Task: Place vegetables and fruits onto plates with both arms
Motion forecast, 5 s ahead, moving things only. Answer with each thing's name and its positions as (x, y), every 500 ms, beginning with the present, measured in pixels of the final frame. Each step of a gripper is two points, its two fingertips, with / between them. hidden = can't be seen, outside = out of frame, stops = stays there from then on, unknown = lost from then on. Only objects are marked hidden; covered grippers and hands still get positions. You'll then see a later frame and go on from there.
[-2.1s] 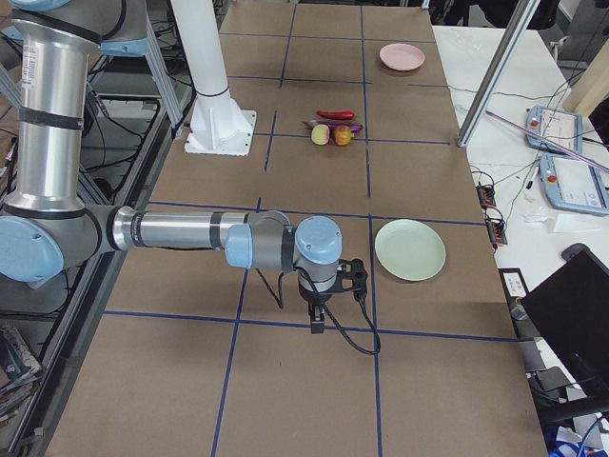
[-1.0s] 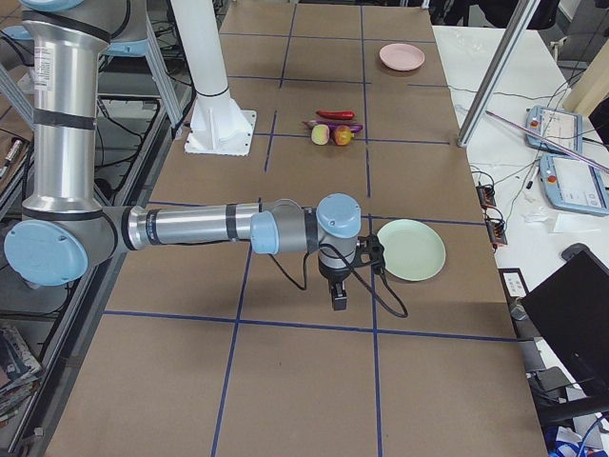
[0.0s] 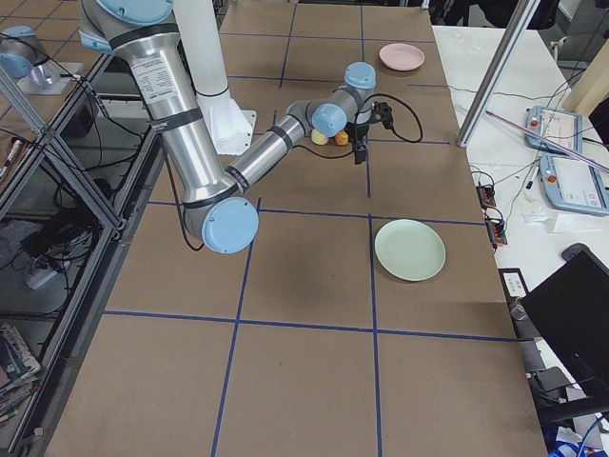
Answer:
yellow-green peach: (321, 134) (321, 134) (321, 134) (321, 134) (321, 134) (319, 132) (333, 145) (365, 175) (397, 205) (398, 235) (398, 248)
robot's right gripper: (345, 136)/(349, 155) (323, 120)/(324, 135) (323, 117)/(323, 131) (323, 124)/(323, 136) (322, 130)/(323, 141) (322, 126)/(322, 136) (335, 116)/(337, 126) (368, 145)/(376, 158) (398, 202)/(410, 217) (399, 233)/(412, 250) (394, 239)/(408, 260)

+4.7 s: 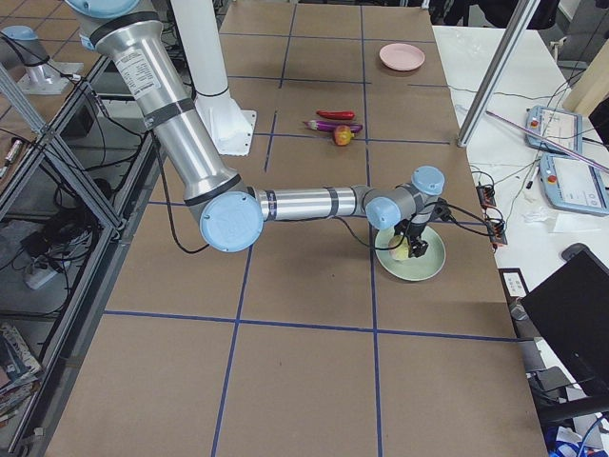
purple eggplant: (334, 126) (334, 126) (334, 126) (334, 126) (334, 126) (335, 125) (336, 125) (339, 121) (370, 67) (388, 56) (405, 46)
robot's left gripper: outside/(323, 5) outside/(329, 4) outside/(346, 7) (353, 29)/(347, 37) (330, 70)/(326, 79) (324, 107)/(322, 118) (320, 123)/(318, 132) (328, 117)/(327, 121) (357, 73)/(358, 76) (385, 52)/(387, 56) (393, 51)/(394, 55)
robot's right gripper: (397, 237)/(410, 255) (396, 240)/(408, 262) (403, 252)/(414, 278) (388, 274)/(393, 304) (369, 273)/(373, 304) stops

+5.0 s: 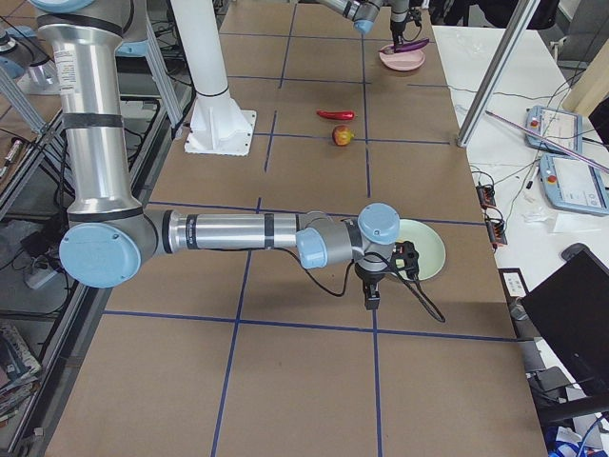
red-yellow pomegranate: (343, 135) (343, 135) (343, 135) (343, 135) (343, 135) (343, 135) (343, 135) (343, 135) (346, 135) (362, 138) (390, 180)
robot's left gripper: (393, 51)/(394, 55) (394, 44)/(395, 52) (388, 32)/(390, 41) (379, 24)/(380, 33) (377, 24)/(378, 33) (376, 26)/(377, 36) (375, 28)/(377, 37) (375, 29)/(376, 38) (374, 30)/(375, 39) (372, 33)/(374, 42) (370, 36)/(372, 46)
robot's right gripper: (365, 273)/(369, 304) (365, 272)/(369, 302) (365, 241)/(372, 268) (366, 179)/(372, 201) (352, 131)/(355, 148) (338, 120)/(340, 134) (337, 122)/(338, 134) (338, 129)/(340, 141) (340, 133)/(342, 143) (363, 134)/(366, 144) (398, 175)/(408, 186)

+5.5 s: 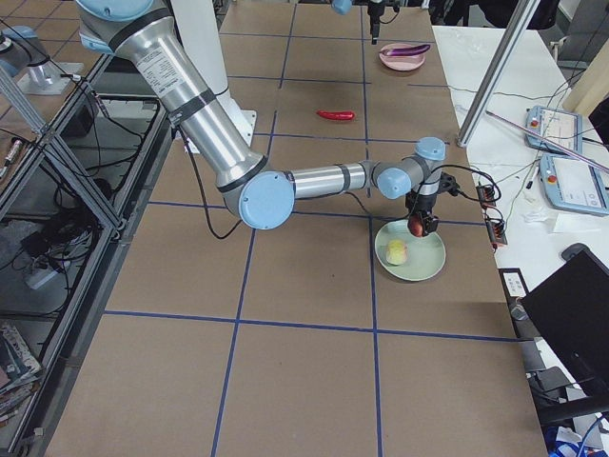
red chili pepper: (336, 115) (336, 115) (336, 115) (336, 115) (336, 115) (336, 115) (340, 112) (367, 82) (388, 60) (393, 60) (397, 59)
robot's left gripper: (370, 37)/(372, 47) (369, 41)/(370, 51) (362, 64)/(363, 74) (353, 85)/(354, 95) (339, 102)/(340, 114) (337, 112)/(337, 122) (343, 113)/(344, 116) (375, 80)/(377, 83) (393, 55)/(394, 58) (399, 50)/(400, 58) (397, 33)/(397, 43)
robot's right gripper: (412, 221)/(424, 235) (413, 225)/(427, 243) (424, 222)/(436, 244) (400, 247)/(413, 273) (367, 272)/(377, 301) (364, 273)/(375, 302) (364, 274)/(375, 303) (360, 277)/(370, 307) (359, 278)/(369, 307) (359, 278)/(369, 307) (353, 285)/(362, 315)

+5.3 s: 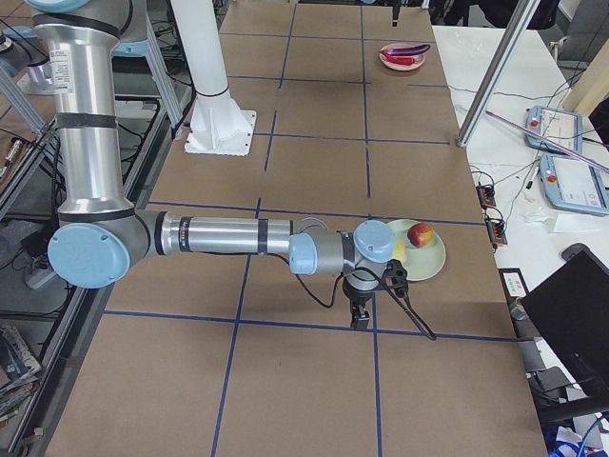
robot's left gripper: (393, 21)/(392, 30) outside/(371, 7) outside/(340, 3) outside/(330, 3) stops
robot's right gripper: (348, 293)/(355, 324) (338, 298)/(341, 332) (336, 298)/(339, 332) (334, 299)/(337, 333) (332, 301)/(335, 335) (332, 297)/(334, 331) stops

